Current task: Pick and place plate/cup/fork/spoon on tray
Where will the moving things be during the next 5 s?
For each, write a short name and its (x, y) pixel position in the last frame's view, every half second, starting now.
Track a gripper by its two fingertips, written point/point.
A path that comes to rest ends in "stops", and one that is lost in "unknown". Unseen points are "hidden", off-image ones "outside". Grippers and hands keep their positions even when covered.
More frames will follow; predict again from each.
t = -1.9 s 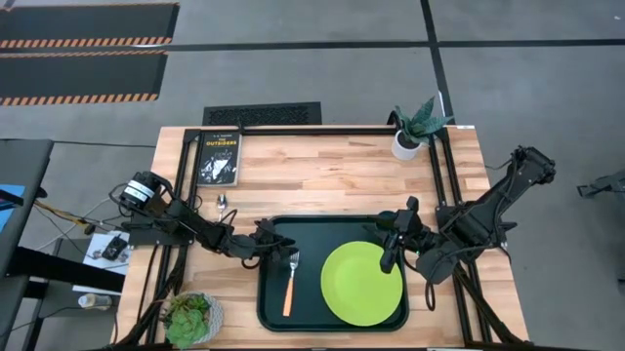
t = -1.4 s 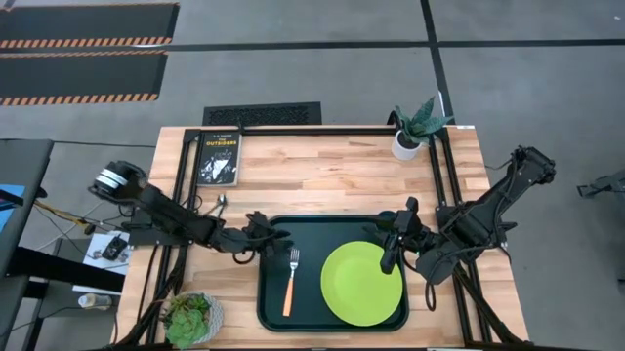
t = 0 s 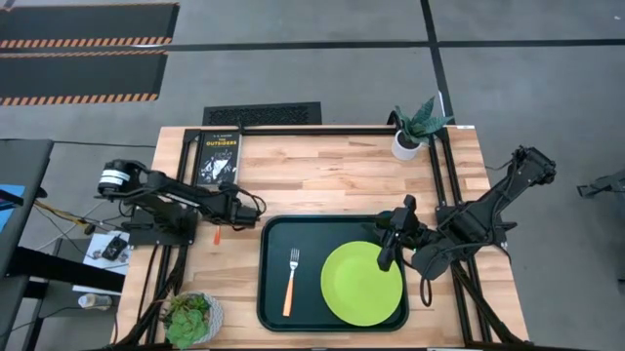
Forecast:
robot's left gripper: (222, 199)/(231, 203) (242, 202)/(251, 205) (252, 191)/(261, 198) (252, 184)/(259, 192) (244, 189)/(249, 197) (246, 195)/(250, 203) (239, 188)/(245, 195) (232, 188)/(239, 194) (249, 195)/(256, 200) (253, 197)/(257, 205) (241, 201)/(246, 209)

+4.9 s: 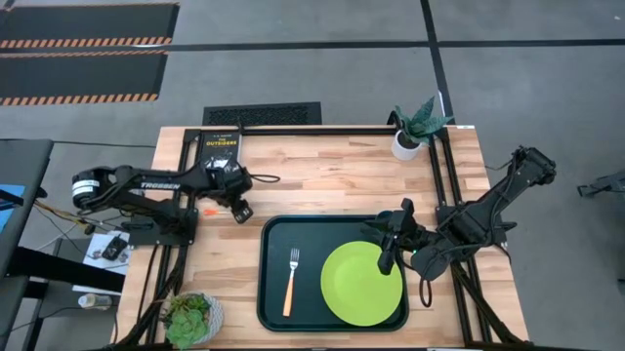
orange-handled spoon: (227, 212) (230, 212) (230, 212) (232, 209) (233, 207) (233, 206) (233, 204) (237, 204) (242, 203) stops
robot's left gripper: (240, 199)/(245, 207) (247, 205)/(252, 212) (249, 207)/(253, 215) (249, 211)/(251, 213) (249, 198)/(249, 198) (254, 184)/(254, 184) (252, 191)/(257, 198) (251, 192)/(254, 197) (251, 180)/(251, 181) (250, 178)/(250, 178) (249, 170)/(254, 175)

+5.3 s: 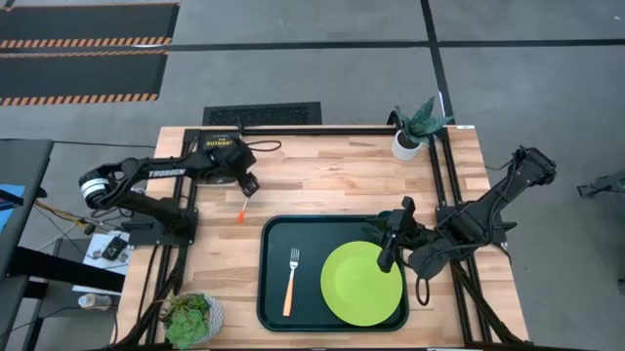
orange-handled spoon: (247, 202) (247, 202) (239, 194) (236, 189) (236, 189) (236, 189) (236, 189) (237, 188) (240, 188) (247, 193) (254, 199)
robot's left gripper: (248, 170)/(253, 177) (247, 177)/(252, 183) (247, 181)/(247, 182) (250, 180)/(250, 180) (257, 169)/(258, 170) (249, 168)/(257, 177) (253, 172)/(259, 180) (250, 171)/(257, 178) (248, 177)/(255, 182) (254, 179)/(254, 179) (262, 178)/(262, 178)

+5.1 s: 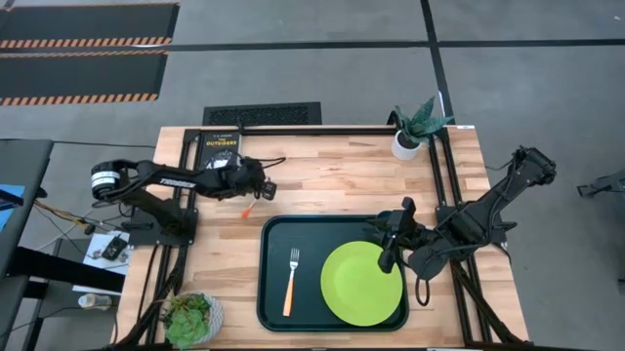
orange-handled spoon: (256, 200) (256, 200) (256, 199) (258, 194) (260, 216) (266, 243) (275, 263) (280, 275) (281, 278) (282, 281) (284, 283)
robot's left gripper: (264, 178)/(264, 178) (261, 168)/(268, 176) (266, 181)/(270, 188) (268, 176)/(268, 176) (273, 188)/(273, 188) (276, 221)/(276, 221) (293, 243)/(293, 243) (287, 248)/(287, 248) (287, 252)/(287, 252) (292, 258)/(292, 258) (292, 257)/(292, 257)

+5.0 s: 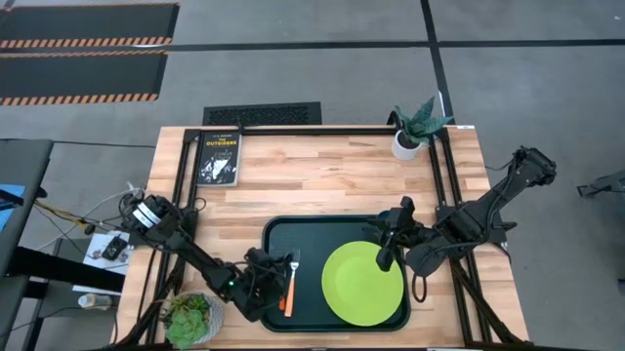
robot's left gripper: (292, 257)/(292, 257) (293, 257)/(293, 257) (295, 261)/(295, 261) (295, 260)/(295, 260) (294, 261)/(294, 261) (294, 259)/(294, 259) (293, 258)/(293, 258) (288, 256)/(288, 256) (288, 256)/(289, 257) (285, 255)/(292, 259) (279, 245)/(287, 249)

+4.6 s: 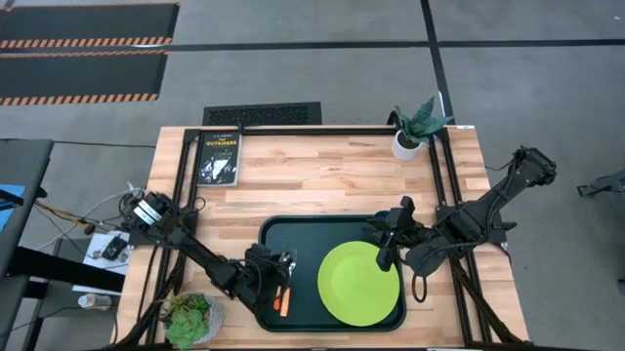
robot's left gripper: (284, 254)/(292, 259) (276, 240)/(284, 245) (257, 209)/(265, 216) (249, 198)/(257, 205) (247, 193)/(256, 199) (247, 192)/(256, 198) (247, 192)/(256, 198) (235, 184)/(243, 192) (204, 155)/(211, 162) (205, 165)/(212, 171) (215, 177)/(219, 180)
robot's right gripper: (362, 230)/(366, 222) (357, 226)/(361, 218) (304, 249)/(307, 241) (287, 270)/(287, 262) (279, 293)/(278, 286) (288, 292)/(287, 285) (284, 287)/(283, 279) (310, 259)/(308, 251) (375, 186)/(376, 177) (412, 169)/(413, 163) (404, 178)/(405, 174)

